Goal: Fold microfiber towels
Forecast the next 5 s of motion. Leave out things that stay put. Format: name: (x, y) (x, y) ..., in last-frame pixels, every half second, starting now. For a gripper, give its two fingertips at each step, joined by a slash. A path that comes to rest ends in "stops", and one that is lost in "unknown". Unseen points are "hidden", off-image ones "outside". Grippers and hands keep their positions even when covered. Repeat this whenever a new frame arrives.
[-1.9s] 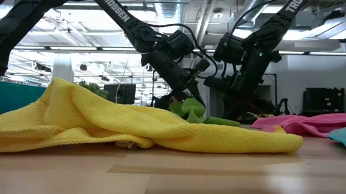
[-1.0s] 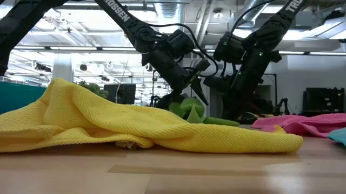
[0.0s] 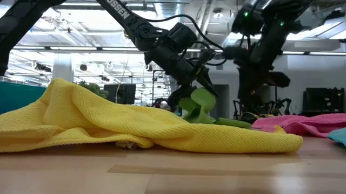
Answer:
green microfiber towel: (205, 112) (208, 113) (209, 116) (198, 118) (173, 116) (169, 114) stops
robot's left gripper: (214, 102)/(219, 96) (217, 98)/(222, 93) (198, 115)/(203, 110) (191, 113)/(196, 108) (162, 111)/(166, 107) (159, 106)/(164, 102) (182, 99)/(186, 95) (160, 79)/(162, 77) (141, 85)/(137, 83) (149, 98)/(140, 101) (148, 111)/(140, 116)
robot's right gripper: (239, 97)/(240, 98) (229, 89)/(230, 90) (240, 109)/(241, 110) (238, 124)/(239, 125) (200, 130)/(200, 131) (189, 124)/(190, 125) (198, 110)/(199, 110) (214, 90)/(215, 91) (213, 97)/(214, 98) (215, 98)/(216, 99) (216, 99)/(217, 99)

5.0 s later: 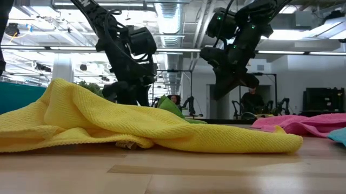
green microfiber towel: (170, 113) (170, 113) (171, 112) (174, 113) (177, 113) (177, 117) stops
robot's left gripper: (148, 111)/(140, 116) (149, 111)/(148, 113) (160, 98)/(160, 98) (170, 99)/(170, 99) (182, 91)/(182, 92) (178, 86)/(179, 86) (164, 96)/(165, 88) (152, 58)/(158, 48) (183, 90)/(195, 87) (174, 101)/(184, 104) (168, 103)/(180, 107)
robot's right gripper: (216, 99)/(217, 99) (216, 99)/(217, 99) (216, 99)/(217, 99) (215, 98)/(217, 99) (215, 98)/(216, 99) (216, 98)/(217, 99) (218, 96)/(219, 97) (229, 58)/(230, 59) (247, 61)/(247, 62) (256, 68)/(256, 69) (255, 67)/(255, 68)

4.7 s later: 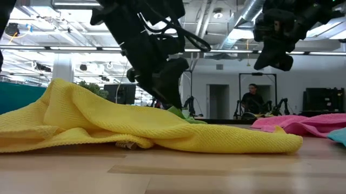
robot's left gripper: (168, 103)/(179, 107) (170, 104)/(179, 106) (177, 109)/(180, 111) (178, 114)/(180, 114) (183, 100)/(183, 100) (187, 97)/(187, 97) (182, 103)/(184, 103) (174, 104)/(182, 108) (171, 123)/(178, 127) (172, 122)/(176, 124) (173, 121)/(173, 121)
robot's right gripper: (256, 68)/(256, 69) (255, 67)/(255, 68) (255, 67)/(255, 68) (245, 71)/(245, 72) (224, 101)/(224, 101) (213, 123)/(213, 123) (209, 126)/(209, 126) (210, 126)/(210, 126) (210, 126)/(210, 126) (210, 125)/(211, 125) (204, 110)/(205, 111)

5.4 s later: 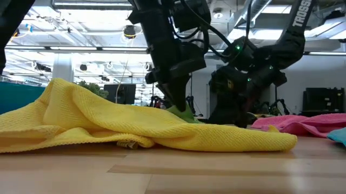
green microfiber towel: (181, 117) (185, 115) (187, 116) (187, 117) (187, 118) stops
robot's left gripper: (182, 110)/(182, 110) (204, 102)/(204, 102) (203, 107)/(204, 107) (202, 112)/(202, 111) (200, 112)/(201, 112) (203, 109)/(203, 109) (207, 120)/(207, 120) (211, 120)/(219, 117) (209, 119)/(225, 113) (200, 92)/(214, 80) (189, 97)/(205, 88)
robot's right gripper: (208, 126)/(208, 127) (202, 125)/(202, 126) (201, 125)/(201, 125) (201, 124)/(202, 126) (202, 121)/(202, 123) (212, 114)/(213, 116) (209, 107)/(209, 109) (206, 105)/(207, 107) (205, 105)/(205, 107) (204, 105)/(205, 107) (210, 111)/(212, 113)

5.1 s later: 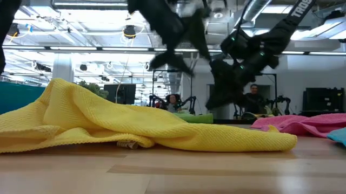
green microfiber towel: (185, 120) (185, 120) (185, 120) (185, 120) (185, 120) (185, 119) (183, 115) (178, 98) (151, 66) (72, 23) hidden
robot's left gripper: (196, 76)/(211, 63) (159, 12)/outside (130, 21)/(141, 11) (169, 67)/(175, 59) (182, 114)/(185, 113) (177, 125)/(179, 128) (175, 123)/(175, 123) (174, 86)/(174, 86) (150, 42)/(150, 42) outside outside
robot's right gripper: (206, 105)/(208, 108) (185, 105)/(186, 106) (177, 109)/(179, 110) (207, 47)/(212, 55) (230, 5)/(235, 18) outside/(236, 9) outside/(237, 9) outside/(237, 8) outside/(236, 6) outside/(235, 6) outside/(232, 3)

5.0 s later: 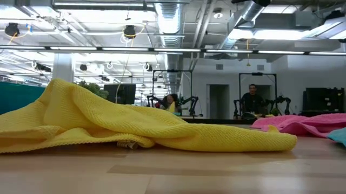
green microfiber towel: hidden (1, 19) (12, 51) (22, 77) hidden hidden hidden hidden hidden hidden hidden
robot's left gripper: outside outside outside (22, 80)/(16, 78) (60, 80)/(40, 76) (149, 38)/(146, 30) (188, 61)/(189, 51) (246, 66)/(247, 55) (267, 89)/(266, 81) (268, 126)/(268, 128) (259, 136)/(259, 137)
robot's right gripper: outside/(232, 3) outside/(232, 3) outside/(233, 4) outside/(234, 5) outside/(235, 7) outside/(250, 13) outside/(272, 14) outside/(290, 0) outside outside outside

